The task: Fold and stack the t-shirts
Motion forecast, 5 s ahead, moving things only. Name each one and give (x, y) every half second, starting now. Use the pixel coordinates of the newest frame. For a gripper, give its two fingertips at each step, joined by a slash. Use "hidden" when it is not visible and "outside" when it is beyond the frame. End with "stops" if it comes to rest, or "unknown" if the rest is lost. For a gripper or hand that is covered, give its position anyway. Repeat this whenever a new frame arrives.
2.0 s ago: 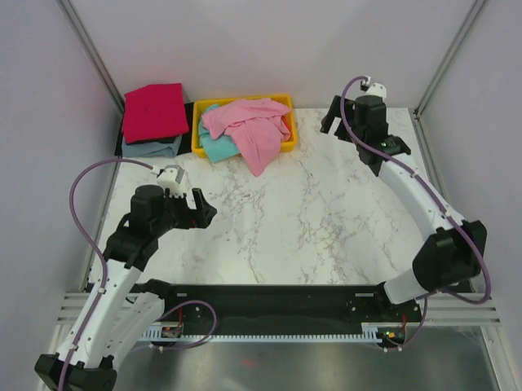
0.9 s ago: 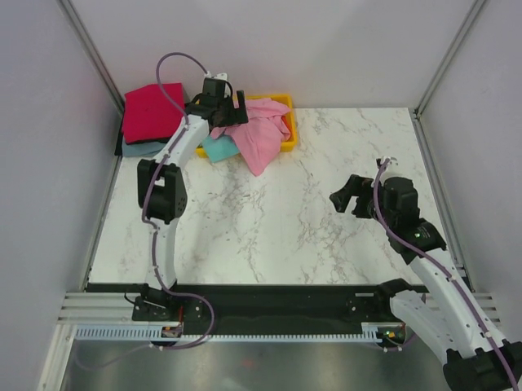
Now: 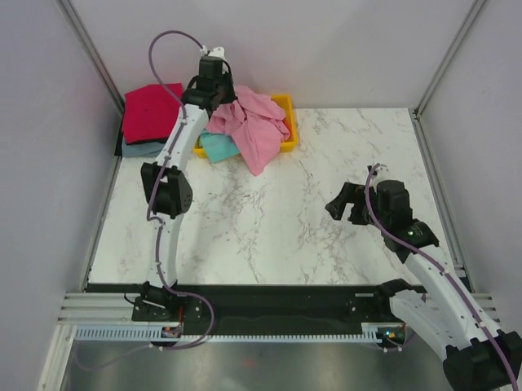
pink t-shirt: (250, 125) (208, 79) (229, 228) (229, 231) (229, 231) (287, 219) (300, 217) (304, 216) (304, 216) (306, 216) (319, 211)
robot's left gripper: (234, 93)/(234, 93) (162, 61)/(165, 61) (183, 221)/(207, 213) (174, 220)/(198, 213) (174, 222)/(198, 214) (173, 222)/(197, 215) (174, 222)/(198, 215) (176, 222)/(199, 215) (176, 222)/(200, 216) (180, 221)/(203, 215) (220, 223)/(242, 220)
robot's right gripper: (327, 206)/(351, 208) (331, 201)/(355, 205) (298, 230)/(321, 229) (246, 264)/(268, 257) (243, 268)/(247, 267) (321, 187)/(347, 195) (331, 205)/(355, 211) (317, 230)/(335, 233) (316, 231)/(327, 233) (323, 201)/(323, 201) (398, 176)/(398, 176)

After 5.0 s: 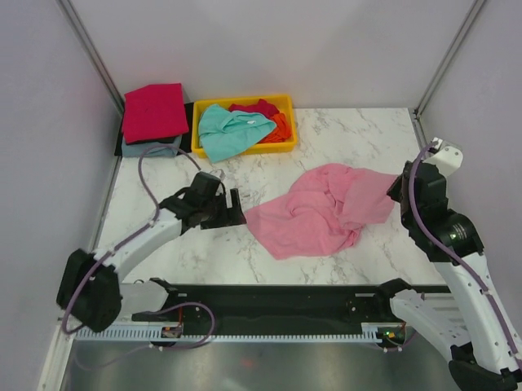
pink t-shirt: (320, 210) (323, 210) (333, 198) (326, 195) (307, 200) (288, 204) (288, 204) (288, 204) (288, 204) (296, 207) (318, 216)
robot's left gripper: (222, 224)/(244, 220) (244, 215)/(262, 212) (255, 202)/(255, 202) (219, 92)/(219, 92) (189, 119)/(189, 119) (200, 156)/(224, 154) (213, 218)/(231, 217) (230, 243)/(247, 240) (240, 244)/(253, 241) (248, 238)/(248, 238) (229, 188)/(229, 188)
robot's right gripper: (402, 177)/(402, 177) (409, 179)/(409, 179) (411, 177)/(411, 177) (469, 146)/(469, 146) (441, 156)/(441, 156) (400, 169)/(400, 169) (389, 178)/(389, 178) (389, 182)/(389, 182) (389, 182)/(389, 182) (390, 182)/(390, 182) (420, 160)/(420, 160)

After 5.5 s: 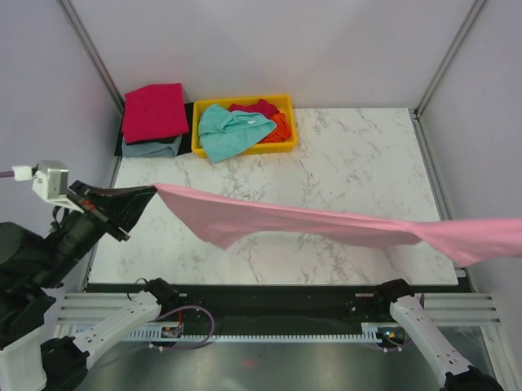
pink t-shirt: (343, 226) (318, 248) (285, 228) (283, 223) stops
robot's left gripper: (155, 184)/(155, 184) (184, 153)/(184, 153) (201, 169)/(201, 169) (195, 162)/(213, 158) (187, 170)/(200, 166) (194, 183)/(206, 179) (203, 182)/(206, 181) (193, 152)/(196, 150) (178, 165)/(194, 157) (182, 192)/(199, 187) (185, 193)/(201, 189)
robot's right gripper: outside (477, 115)/(477, 115) (372, 144)/(372, 144) (348, 126)/(366, 131) (354, 146)/(376, 155) (349, 180)/(372, 191) (350, 181)/(373, 190) (350, 182)/(373, 191) (341, 177)/(361, 185) (332, 163)/(343, 168) (333, 161)/(340, 164)

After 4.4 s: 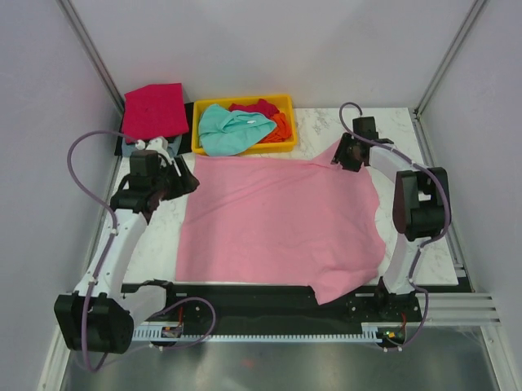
pink t-shirt: (282, 220) (282, 220) (282, 220) (283, 216) (283, 212) (283, 212) (284, 211) (285, 203) (285, 188) stops
robot's left gripper: (181, 187)/(197, 182) (185, 193)/(201, 189) (186, 193)/(202, 189) (186, 193)/(202, 189) (186, 193)/(202, 189) (200, 202)/(216, 200) (202, 209)/(218, 209) (206, 243)/(221, 239) (208, 208)/(222, 202) (199, 192)/(217, 184) (191, 210)/(209, 204)
robot's right gripper: (333, 162)/(343, 167) (333, 161)/(341, 165) (335, 163)/(335, 163) (307, 112)/(316, 116) (304, 125)/(321, 131) (344, 180)/(364, 190) (333, 238)/(354, 247) (331, 216)/(349, 225) (321, 184)/(341, 191) (344, 164)/(370, 173) (354, 219)/(369, 229)

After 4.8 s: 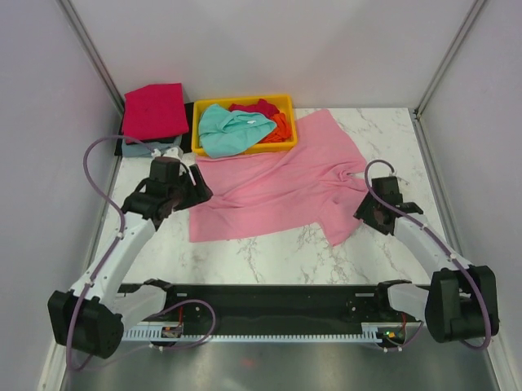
pink t-shirt: (285, 184) (286, 185) (287, 187) (287, 194) stops
robot's left gripper: (193, 199)/(211, 193) (190, 213)/(208, 208) (194, 221)/(210, 216) (198, 261)/(213, 255) (194, 266)/(206, 260) (197, 271)/(212, 266) (197, 271)/(213, 266) (207, 272)/(210, 271) (207, 269)/(207, 269) (196, 271)/(215, 265) (202, 275)/(217, 270)
robot's right gripper: (358, 215)/(374, 225) (354, 216)/(361, 220) (363, 216)/(363, 216) (358, 250)/(358, 250) (361, 234)/(361, 234) (366, 225)/(366, 225) (374, 222)/(374, 222) (378, 220)/(378, 220) (377, 219)/(377, 219) (375, 219)/(375, 219) (383, 207)/(383, 207)

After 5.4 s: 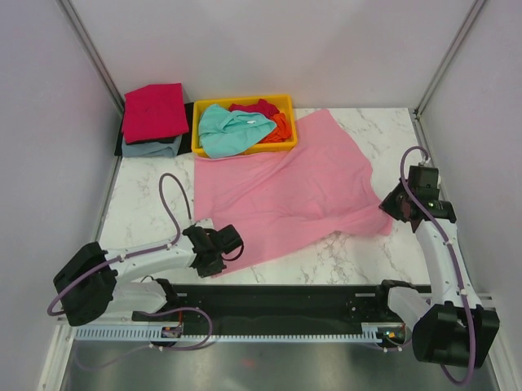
pink t-shirt: (286, 195) (287, 198) (288, 200) (290, 191) (290, 186) (290, 186) (290, 186) (290, 186) (291, 186) (294, 187) (300, 195)
robot's left gripper: (212, 272)/(213, 272) (210, 266)/(210, 266) (202, 261)/(202, 261) (196, 235)/(196, 235) (201, 223)/(201, 223) (199, 219)/(199, 219) (190, 196)/(203, 191) (187, 239)/(207, 227) (200, 241)/(208, 234) (200, 229)/(200, 229) (194, 243)/(207, 231)
robot's right gripper: (382, 206)/(382, 206) (372, 220)/(372, 220) (373, 227)/(373, 227) (370, 200)/(370, 200) (358, 191)/(358, 191) (357, 174)/(357, 174) (354, 156)/(375, 167) (374, 208)/(387, 222) (378, 206)/(381, 209) (391, 212)/(391, 212) (395, 222)/(408, 242)

